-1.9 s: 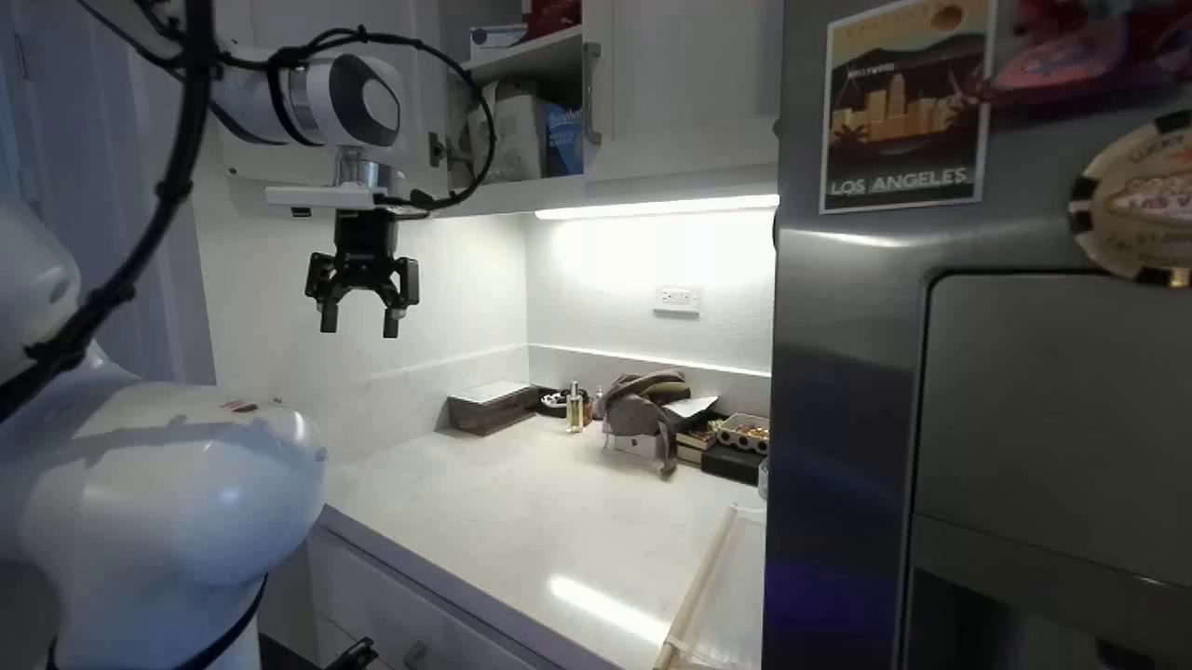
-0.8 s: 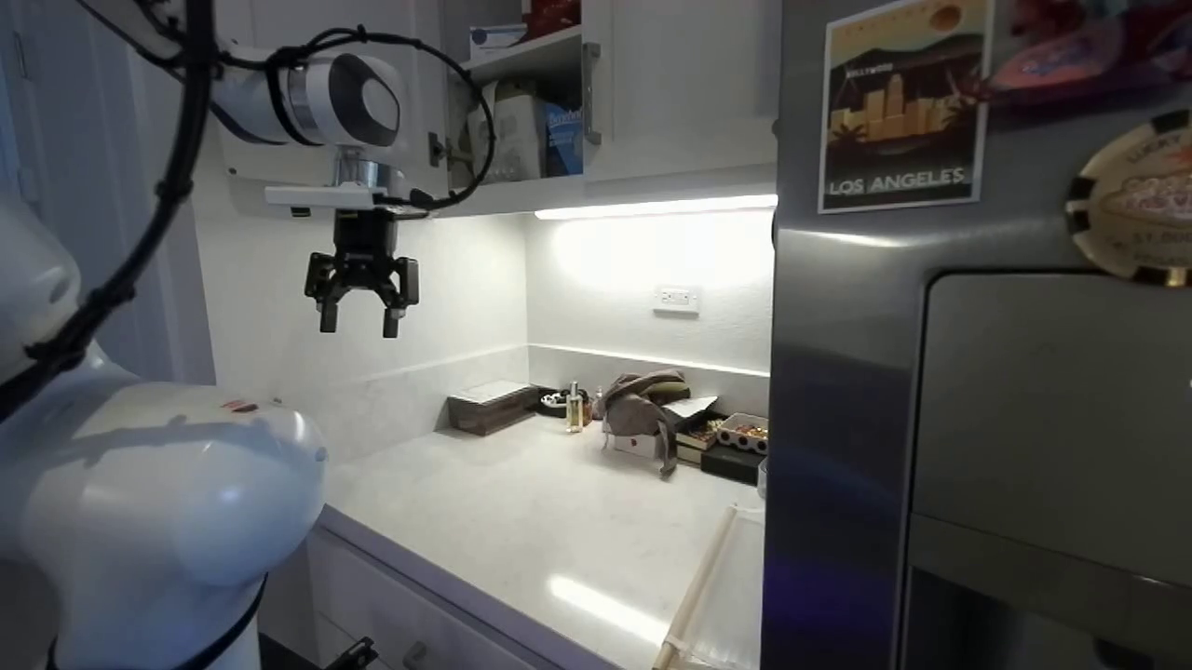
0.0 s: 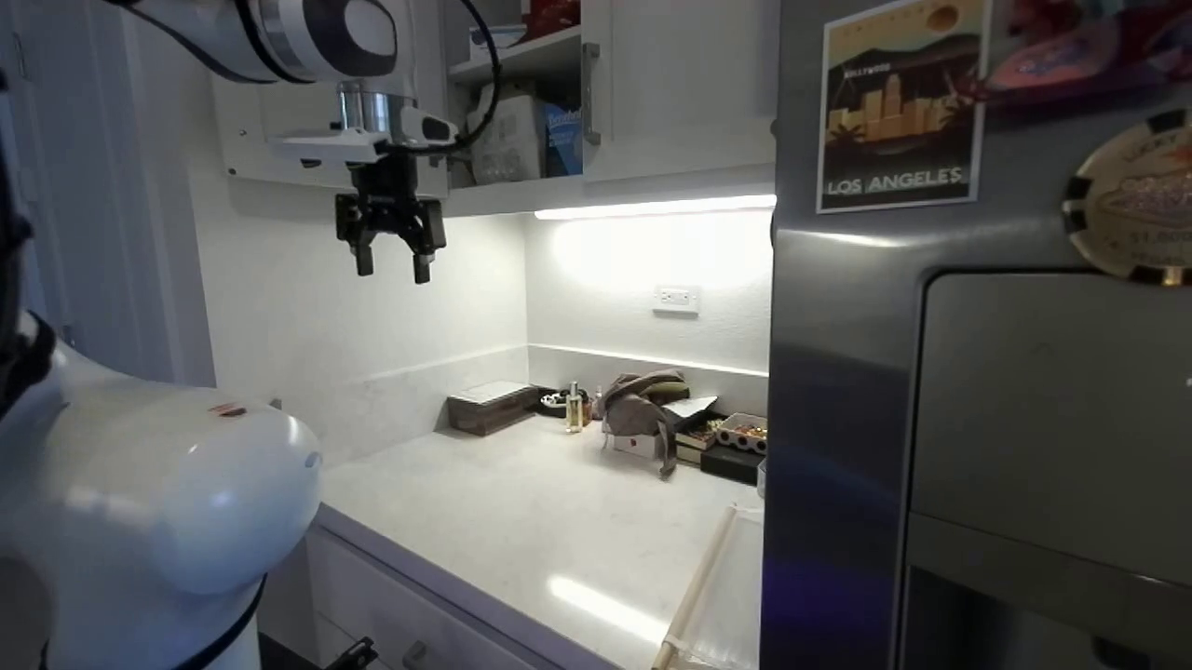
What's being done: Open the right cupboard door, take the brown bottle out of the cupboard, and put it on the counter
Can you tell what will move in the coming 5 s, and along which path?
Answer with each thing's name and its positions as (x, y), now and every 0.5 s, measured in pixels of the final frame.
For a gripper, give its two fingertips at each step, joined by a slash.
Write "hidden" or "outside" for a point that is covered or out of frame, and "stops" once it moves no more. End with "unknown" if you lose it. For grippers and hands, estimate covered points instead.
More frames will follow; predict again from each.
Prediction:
gripper: (423, 283)/(370, 276) (462, 229)/(414, 222) (516, 188)/(473, 182) (567, 155)/(526, 155) (582, 127)/(543, 130) (594, 114)/(556, 121) (603, 115)/(574, 122) (602, 119)/(584, 123) (602, 118)/(584, 122) (593, 113)/(573, 118) (586, 109)/(564, 114)

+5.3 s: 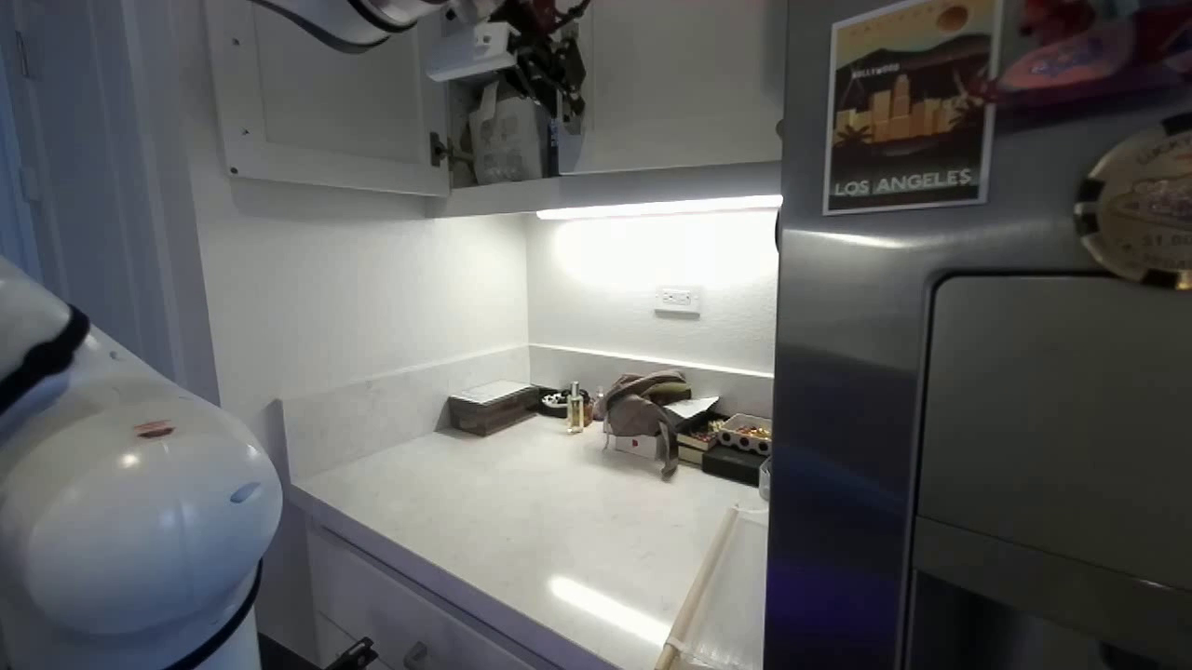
gripper: (581, 108)/(558, 112) (574, 104)/(549, 108) (573, 104)/(548, 107) (628, 103)/(585, 118) (617, 130)/(573, 157) (557, 134)/(512, 154) (507, 133)/(480, 148) (508, 135)/(482, 149) (535, 129)/(518, 137) (570, 115)/(554, 118) (579, 86)/(567, 98)

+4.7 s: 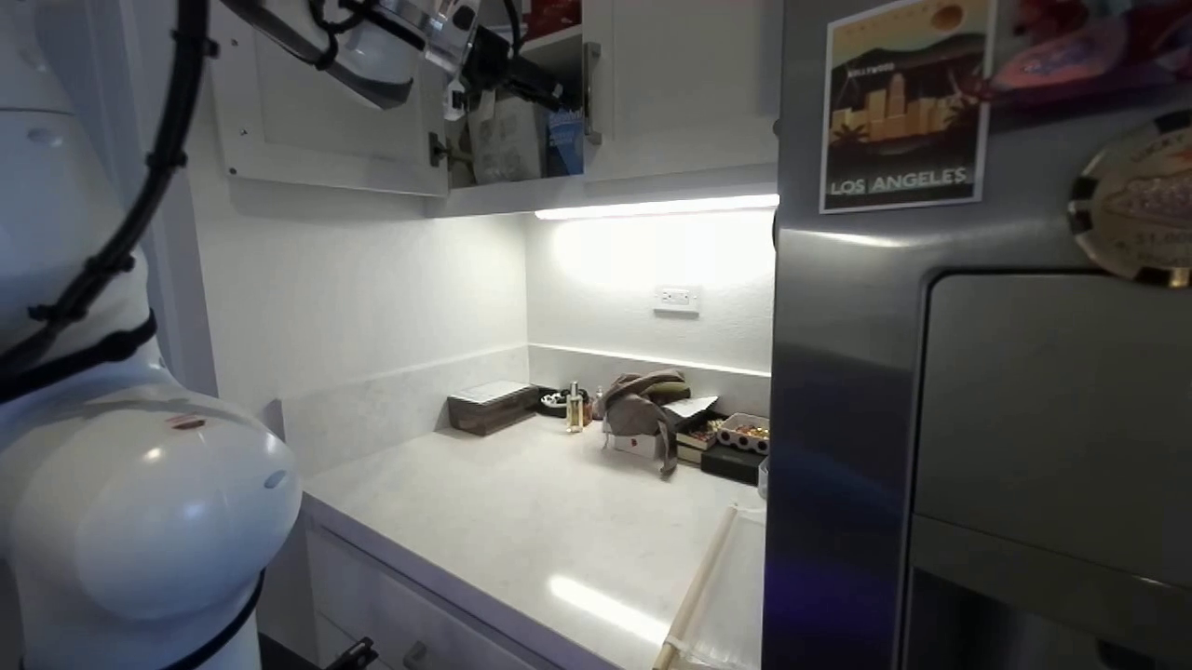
white cupboard door with metal handle: (682, 86) (682, 86) (682, 86) (682, 85) (678, 83) (668, 81) (659, 78) (655, 76) (654, 76) (659, 73) (664, 70)
gripper: (573, 102)/(557, 107) (580, 84)/(571, 99) (594, 87)/(589, 105) (596, 92)/(592, 105) (602, 45)/(603, 71) outside/(593, 23) outside outside outside/(549, 27) outside/(548, 12) outside

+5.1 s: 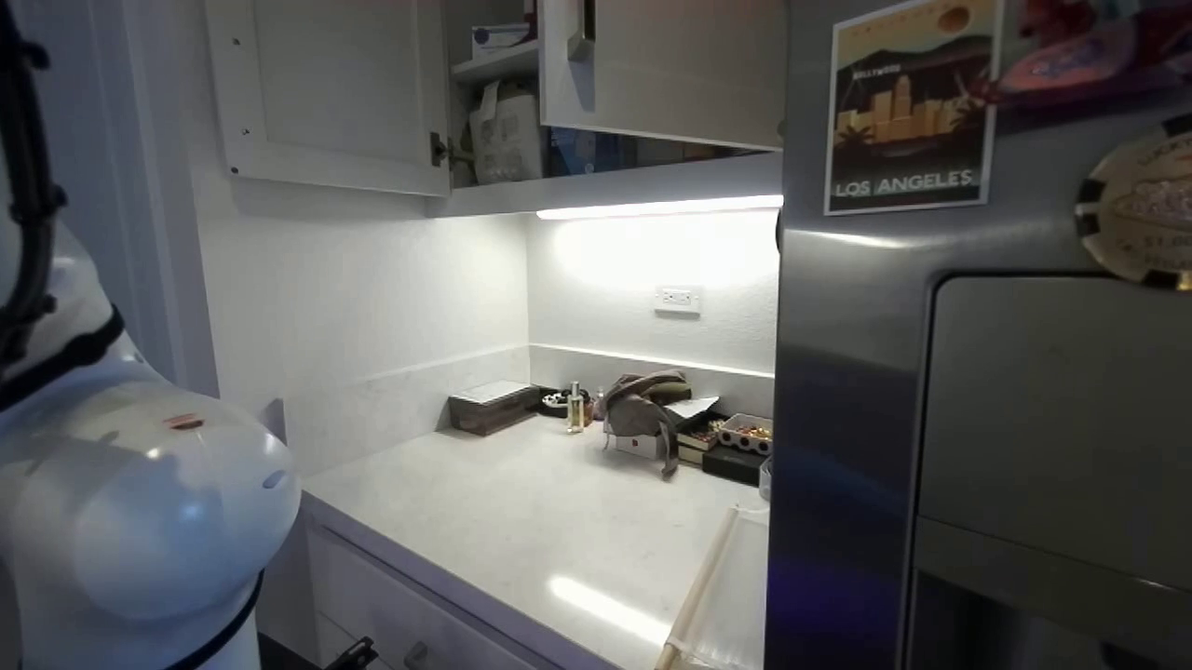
gripper: outside outside outside/(477, 0) outside outside/(405, 32) (473, 47)/(455, 69) (506, 67)/(503, 72) (546, 51)/(546, 52) outside outside outside

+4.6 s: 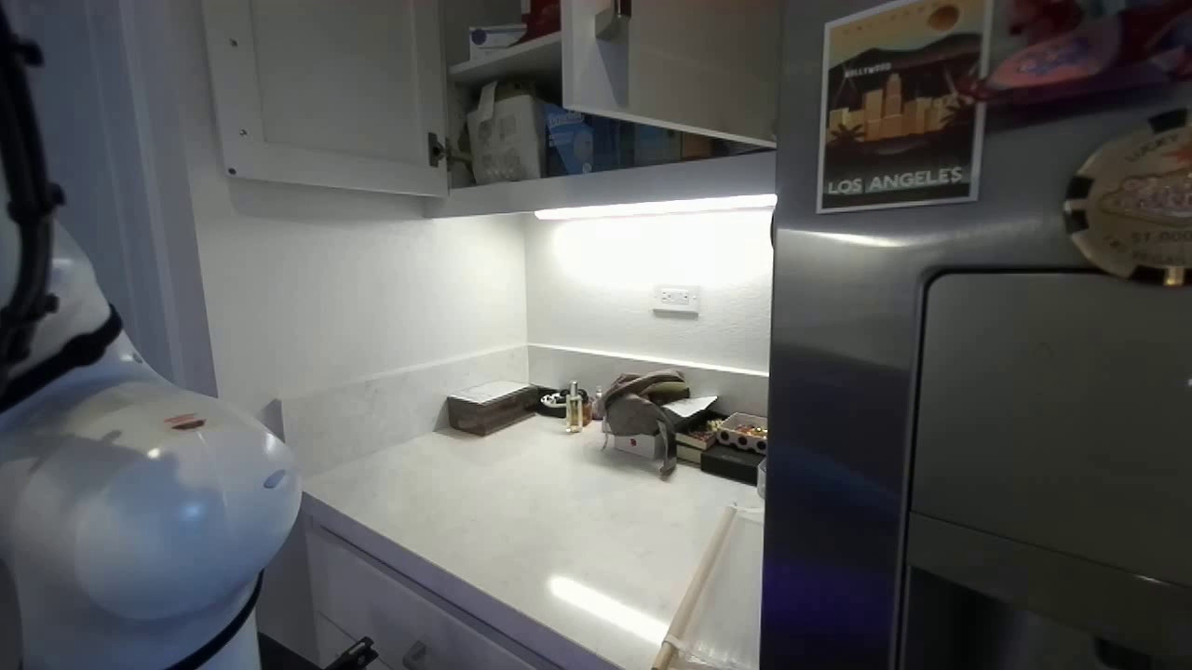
gripper: outside outside outside (540, 17)/(540, 17) (527, 47)/(520, 63) (549, 77)/(532, 99) (578, 77)/(561, 104) (610, 93)/(593, 119) (641, 113)/(625, 133) (664, 119)/(649, 138) (670, 133)/(656, 149)

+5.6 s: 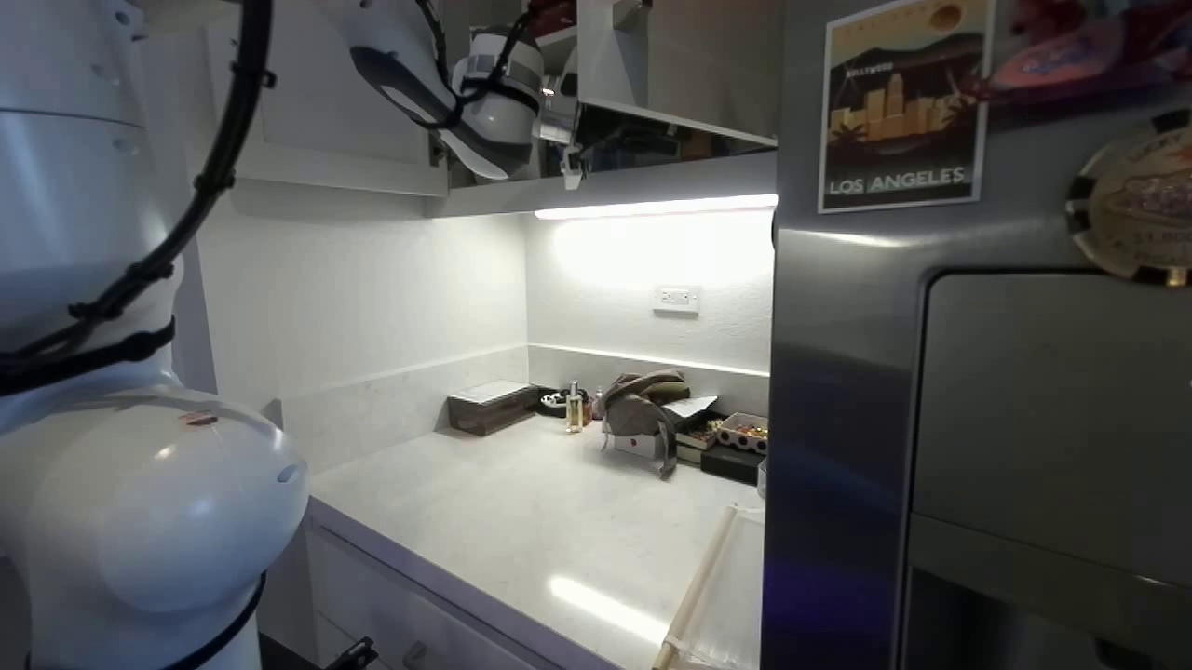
brown bottle with black cap: hidden hidden hidden hidden hidden hidden hidden hidden (555, 102) (538, 139) (531, 169)
gripper: (689, 137)/(674, 151) (703, 134)/(686, 149) (703, 141)/(693, 148) (692, 144)/(682, 150) (694, 134)/(685, 139) (700, 107)/(690, 113) (670, 88)/(660, 94) (619, 92)/(609, 96) (569, 114)/(560, 118) (546, 157)/(537, 162) (538, 192)/(530, 195)

